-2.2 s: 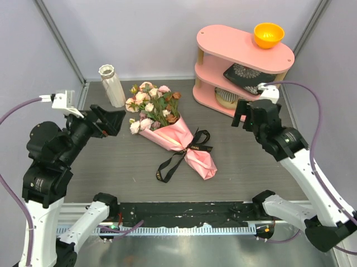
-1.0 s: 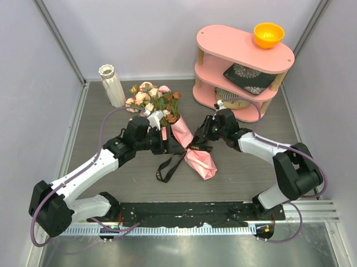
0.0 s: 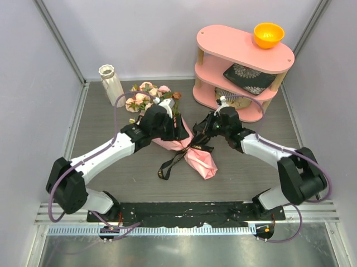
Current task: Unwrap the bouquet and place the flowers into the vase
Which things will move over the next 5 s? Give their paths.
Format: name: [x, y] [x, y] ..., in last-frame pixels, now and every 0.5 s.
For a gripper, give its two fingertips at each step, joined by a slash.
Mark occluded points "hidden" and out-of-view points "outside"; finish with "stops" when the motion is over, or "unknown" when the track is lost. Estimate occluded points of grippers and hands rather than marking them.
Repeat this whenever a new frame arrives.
black ribbon: [186, 151] [201, 141] [214, 135] [181, 153] [173, 156] [168, 157] [171, 155] stops
robot's left gripper: [177, 135]/[188, 135] [173, 143]/[177, 143] [173, 142]/[177, 142] [142, 118]/[152, 118] [98, 122]/[115, 119] [154, 130]/[169, 132] [184, 158]/[194, 161] [178, 163]/[184, 164] [180, 163]/[180, 163] stops
robot's right gripper: [195, 128]/[195, 128] [197, 106]/[197, 106] [249, 98]/[249, 98] [153, 146]/[153, 146] [143, 168]/[151, 163] [206, 136]/[218, 136] [206, 148]/[213, 148] [210, 138]/[210, 138] [197, 134]/[209, 135] [203, 129]/[203, 129] [198, 130]/[209, 129]

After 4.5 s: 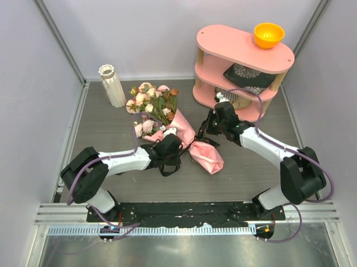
robot's left gripper: [179, 160]/[179, 160] [177, 162]/[177, 162] [176, 162]/[177, 162] [177, 162]/[177, 162] [182, 149]/[186, 149] [188, 137]/[188, 137] [185, 139]/[185, 139] stops
robot's right gripper: [203, 128]/[203, 128] [198, 132]/[209, 131] [203, 142]/[212, 140] [232, 135]/[235, 135] [194, 142]/[194, 142] [193, 156]/[193, 156] [194, 158]/[194, 158] [192, 151]/[193, 151] [190, 150]/[190, 150] stops

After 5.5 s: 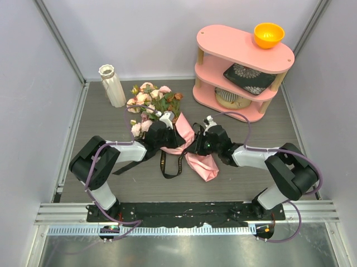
black ribbon: [167, 155] [167, 154] [166, 154] [165, 153] [182, 141] [238, 132] [288, 142] [274, 160] [249, 171] [254, 172] [263, 170]
robot's right gripper: [187, 150]/[189, 150] [187, 149]/[188, 150] [188, 147]/[188, 147] [191, 145]/[191, 145] [196, 124]/[196, 124] [274, 85]/[274, 85] outside [276, 98]/[276, 98] [243, 159]/[243, 159] [255, 172]/[255, 172] [280, 164]/[281, 165]

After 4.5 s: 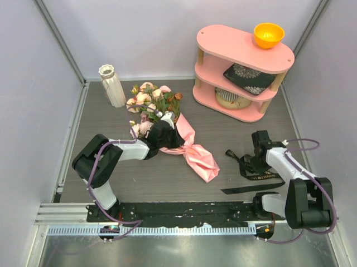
black ribbon: [254, 172] [264, 170] [271, 168] stops
pink wrapping paper: [184, 147] [184, 147] [183, 148] [181, 148] [179, 149] [196, 143] [198, 144] [197, 145] [197, 148] [190, 156] [187, 161]
robot's left gripper: [183, 141]/[184, 141] [183, 141]/[184, 141] [183, 142]/[183, 142] [177, 133]/[187, 134] [150, 154]/[161, 155] [163, 162]/[173, 161] [170, 158]/[180, 159] [160, 154]/[170, 157] [138, 142]/[149, 146] [147, 143]/[159, 144] [156, 168]/[163, 166]
robot's right gripper: [256, 172]/[256, 172] [280, 162]/[281, 164] [257, 148]/[270, 160] [198, 162]/[216, 157] [187, 166]/[202, 155] [233, 137]/[253, 141] [199, 143]/[217, 140] [182, 154]/[195, 150] [159, 205]/[163, 192] [160, 213]/[167, 197] [172, 151]/[177, 149]

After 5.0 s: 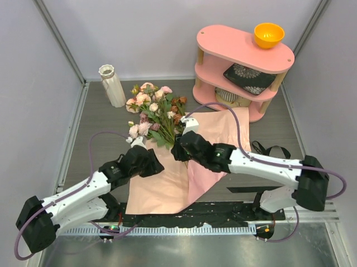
cream rose stem: [168, 127] [168, 127] [168, 127] [168, 127] [168, 127] [168, 127] [168, 127] [168, 127] [176, 119] [177, 122] [175, 126]
robot's left gripper: [156, 169]/[163, 167] [159, 170]/[167, 167] [162, 166]/[171, 163] [152, 164]/[161, 161] [152, 163]/[164, 160] [148, 160]/[159, 157] [145, 163]/[157, 160] [146, 163]/[158, 160] [151, 158]/[164, 154] [168, 143]/[178, 138] [176, 136]/[183, 133]
robot's right gripper: [173, 151]/[178, 149] [199, 168]/[204, 167] [202, 167]/[212, 165] [178, 151]/[186, 150] [218, 180]/[227, 180] [189, 158]/[197, 155] [177, 157]/[181, 154] [180, 156]/[180, 156] [184, 147]/[184, 147] [187, 163]/[188, 163] [187, 165]/[187, 165]

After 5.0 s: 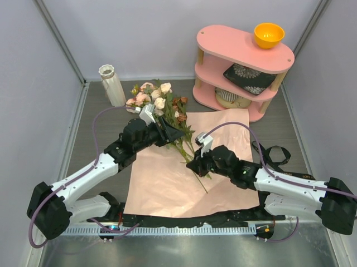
cream rose stem: [175, 127] [175, 129] [131, 72] [95, 30] [90, 29] [94, 38] [95, 44] [95, 49] stops
robot's left gripper: [176, 135]/[183, 132] [176, 135]/[176, 135] [134, 69]/[134, 69] [92, 32]/[93, 32] [76, 19]/[77, 18] [90, 44]/[96, 42] [89, 69]/[109, 58] [131, 121]/[144, 115] [140, 142]/[151, 137] [139, 143]/[151, 138] [148, 134]/[155, 128]
robot's right gripper: [187, 165]/[187, 165] [185, 168]/[194, 161] [195, 162]/[210, 154] [192, 164]/[207, 156] [192, 158]/[206, 151] [192, 158]/[206, 151] [187, 156]/[202, 150] [189, 144]/[194, 142] [177, 146]/[182, 143] [178, 145]/[179, 145] [186, 131]/[186, 131]

